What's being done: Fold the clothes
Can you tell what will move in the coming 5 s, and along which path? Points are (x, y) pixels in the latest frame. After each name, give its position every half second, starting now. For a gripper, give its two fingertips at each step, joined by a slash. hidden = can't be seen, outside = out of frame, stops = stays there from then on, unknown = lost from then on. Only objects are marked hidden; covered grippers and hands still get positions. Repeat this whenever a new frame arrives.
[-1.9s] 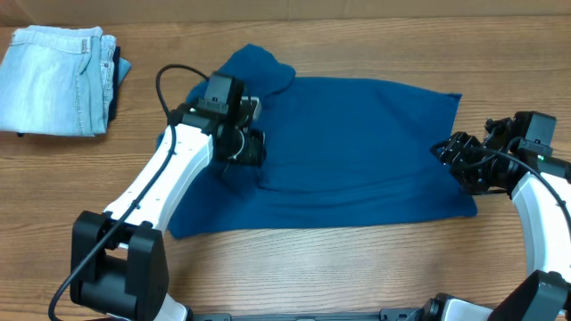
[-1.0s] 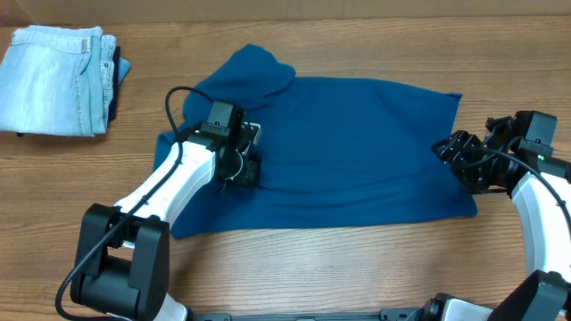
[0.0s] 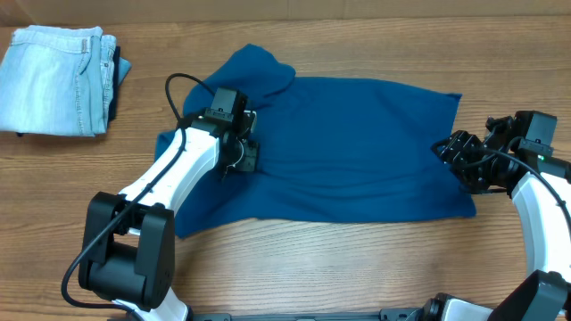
robot's left gripper: (245, 163)/(245, 163) (234, 167)/(237, 167) (234, 167)/(237, 167) (234, 167)/(237, 167) (233, 170)/(236, 170) (221, 170)/(245, 172) (225, 110)/(260, 112) (198, 67)/(231, 59) (221, 52)/(242, 44) (228, 57)/(248, 50) (214, 37)/(236, 38)
robot's right gripper: (431, 147)/(450, 167) (432, 157)/(449, 176) (435, 162)/(447, 175) (431, 164)/(447, 182) (450, 155)/(466, 171) (452, 134)/(473, 152) (442, 96)/(462, 111) (432, 97)/(450, 112) (432, 98)/(449, 113) (429, 104)/(446, 120) (430, 104)/(446, 119)

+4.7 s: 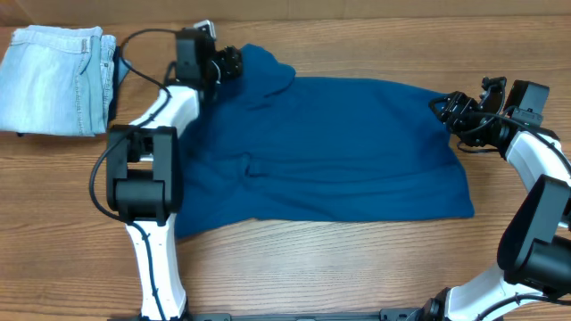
robot's left gripper: (216, 59)/(237, 52) (223, 42)/(245, 45) (224, 54)/(244, 59) (225, 59)/(244, 63) (235, 63)/(235, 63) (231, 47)/(231, 47) (227, 78)/(228, 78) (221, 107)/(226, 107) (216, 79)/(237, 78) (226, 77)/(247, 76) (219, 102)/(237, 99)

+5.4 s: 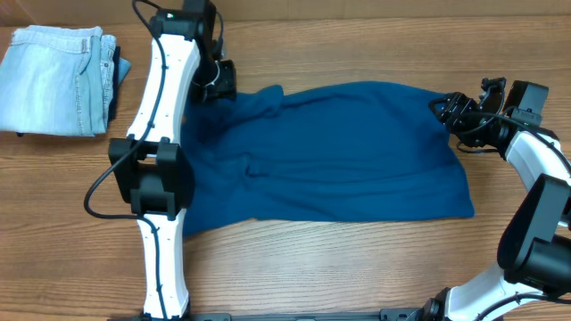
robot's left gripper: (214, 102)/(235, 99) (202, 100)/(226, 92) (217, 114)/(234, 108) (218, 109)/(232, 104) (218, 103)/(228, 100) (214, 98)/(225, 95) (219, 102)/(226, 100) (224, 102)/(224, 102) (220, 84)/(220, 84) (213, 81)/(213, 81) (211, 80)/(211, 80)
robot's right gripper: (429, 105)/(446, 120) (429, 106)/(445, 122) (429, 106)/(445, 122) (429, 106)/(445, 122) (429, 106)/(445, 122) (429, 106)/(445, 122) (429, 107)/(445, 122) (429, 107)/(445, 122) (429, 108)/(444, 121) (442, 89)/(460, 104) (438, 94)/(457, 108)

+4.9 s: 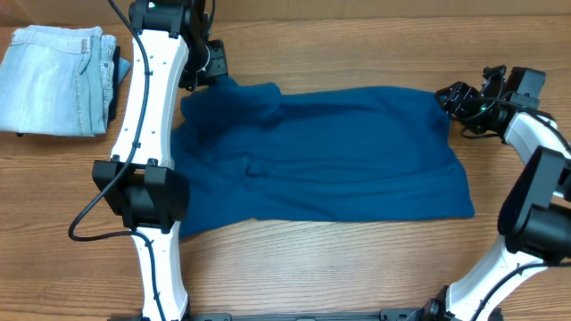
dark blue t-shirt: (310, 155) (310, 155) (310, 155) (310, 155) (311, 155) (313, 153) (311, 164) (311, 166) (308, 169) (309, 174) (308, 176)
robot's left gripper: (211, 81)/(211, 81) (211, 76)/(211, 76) (211, 76)/(211, 76) (211, 75)/(212, 75) (210, 73)/(210, 73) (207, 87)/(207, 87) (199, 101)/(199, 100) (200, 98)/(202, 98) (211, 98)/(211, 98) (213, 146)/(214, 146) (201, 149)/(203, 149)
robot's right gripper: (436, 95)/(455, 109) (442, 97)/(461, 110) (439, 97)/(454, 107) (437, 104)/(445, 110) (440, 109)/(441, 109) (459, 86)/(459, 86) (461, 108)/(461, 108) (467, 114)/(467, 114) (461, 126)/(461, 127) (456, 138)/(457, 138) (474, 153)/(488, 164)

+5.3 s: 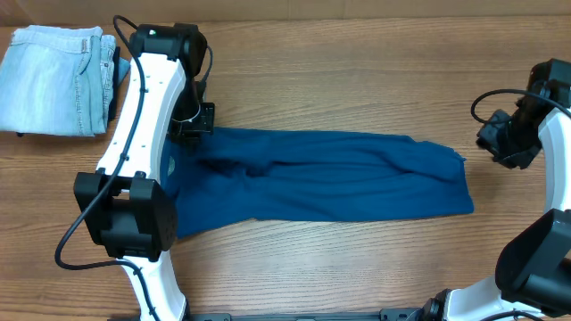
robot's left gripper: (191, 148)/(194, 148) (191, 148)/(194, 148) (209, 136)/(211, 135) (233, 94)/(237, 94) (231, 89)/(236, 89) stops
robot's right gripper: (476, 144)/(489, 154) (426, 133)/(436, 140) (417, 138)/(421, 141) (415, 160)/(419, 162) (424, 143)/(447, 156) (440, 148)/(462, 162) (430, 156)/(451, 172) (424, 157)/(442, 172) (430, 177)/(430, 177) (439, 165)/(439, 165) (441, 159)/(442, 160)

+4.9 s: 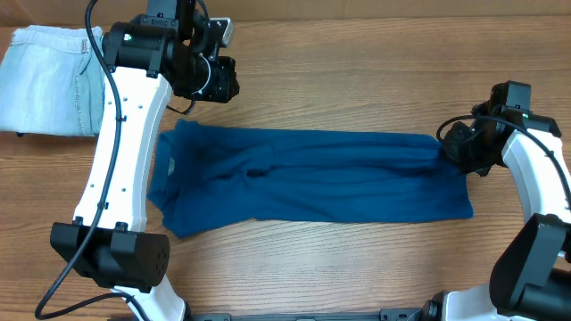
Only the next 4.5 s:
robot's left gripper: (230, 89)/(237, 89) (230, 87)/(237, 87) (230, 87)/(237, 87) (230, 89)/(237, 89) (230, 88)/(237, 88) (230, 88)/(237, 88) (228, 87)/(237, 87) (216, 92)/(228, 92) (224, 94)/(248, 94) (250, 116)/(269, 115)
robot's right gripper: (442, 155)/(443, 156) (440, 160)/(441, 161) (428, 150)/(453, 166) (423, 162)/(438, 173) (434, 170)/(434, 170) (441, 182)/(442, 182) (438, 193)/(447, 199) (423, 157)/(441, 169) (415, 141)/(436, 153) (378, 135)/(403, 140)

